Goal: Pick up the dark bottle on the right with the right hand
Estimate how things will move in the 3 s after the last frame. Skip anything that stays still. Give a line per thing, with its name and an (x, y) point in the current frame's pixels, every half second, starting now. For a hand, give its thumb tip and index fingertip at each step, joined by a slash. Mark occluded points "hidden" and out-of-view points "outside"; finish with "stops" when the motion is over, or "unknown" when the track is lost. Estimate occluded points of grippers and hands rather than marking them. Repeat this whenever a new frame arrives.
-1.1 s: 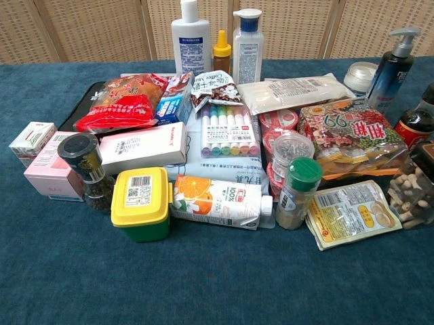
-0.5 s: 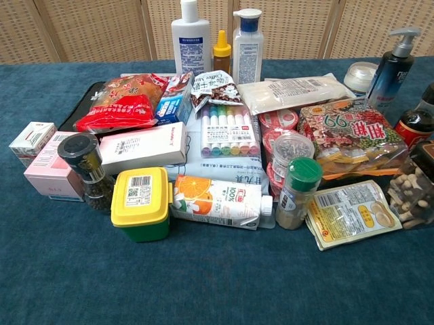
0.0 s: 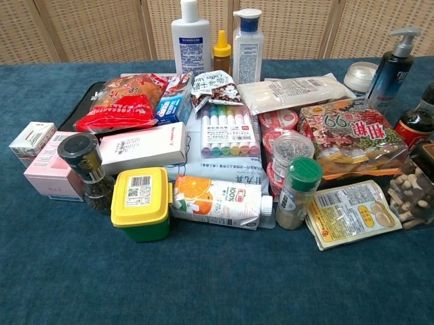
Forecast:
dark bottle with red label: (415, 126) (415, 126) (413, 124) (414, 121) (417, 116) (420, 97) (426, 38)
right robot hand: outside (433, 125)/(422, 87) (426, 133)/(397, 96) (413, 139)/(389, 109) (408, 134)/(397, 116) (424, 105)/(411, 83) outside

